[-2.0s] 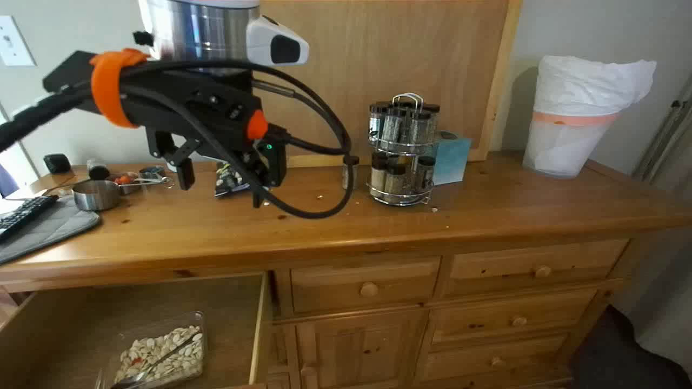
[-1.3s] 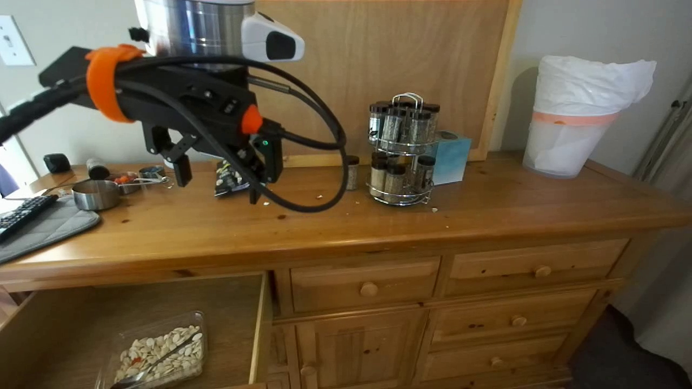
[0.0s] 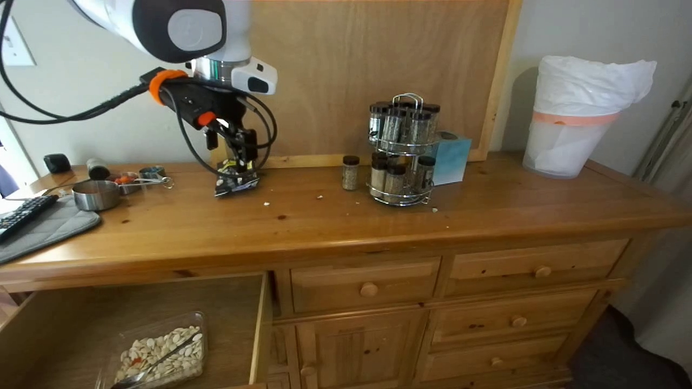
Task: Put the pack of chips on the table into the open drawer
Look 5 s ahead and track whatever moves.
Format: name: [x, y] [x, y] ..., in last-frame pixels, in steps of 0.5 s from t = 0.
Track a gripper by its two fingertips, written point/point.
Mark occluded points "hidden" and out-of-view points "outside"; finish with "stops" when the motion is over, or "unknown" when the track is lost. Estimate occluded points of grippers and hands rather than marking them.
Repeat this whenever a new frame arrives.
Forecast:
gripper: [242, 171]/[216, 150] [247, 173]/[226, 152] [253, 188]/[237, 169] [261, 184]/[248, 167] [262, 185]/[251, 171] [257, 186]/[252, 178] [257, 181]/[257, 181] [244, 172]/[244, 172] [209, 184]/[208, 183] [218, 179]/[210, 174] [242, 160]/[219, 146]

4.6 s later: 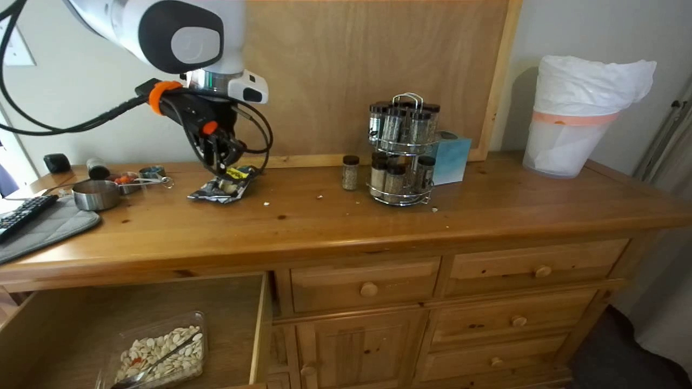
black and yellow chip bag: [225, 185] [224, 185] [224, 185] [224, 185] [226, 185] [232, 187] [211, 203] [182, 219] [154, 233] [125, 252] [87, 281]
gripper: [222, 175]/[211, 168] [247, 159]/[221, 143] [258, 170]/[232, 153] [263, 181]/[241, 163] [261, 176]/[250, 167] [251, 166]/[250, 165] [218, 175]/[217, 175] [175, 192]/[174, 192] [164, 191]/[163, 190] [152, 198]/[151, 197] [84, 243]/[83, 242]

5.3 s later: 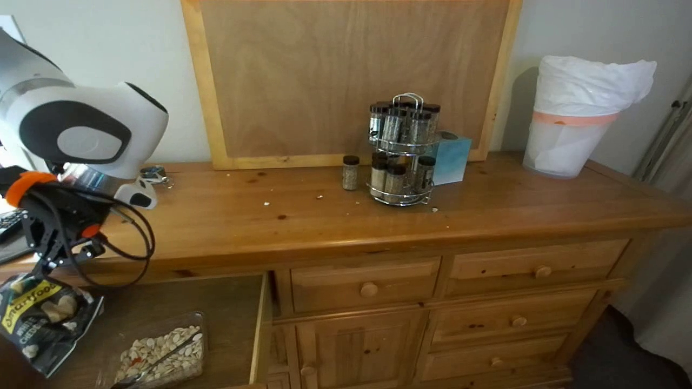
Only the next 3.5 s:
black and yellow chip bag: [45, 319] [25, 338] [45, 341] [81, 356] [89, 359] stops
gripper: [44, 276]/[44, 276] [33, 292]/[33, 292] [49, 298]/[46, 294] [62, 309]/[44, 285] [91, 324]/[47, 296] [110, 288]/[53, 278] [131, 194]/[73, 198] [105, 153]/[41, 155]

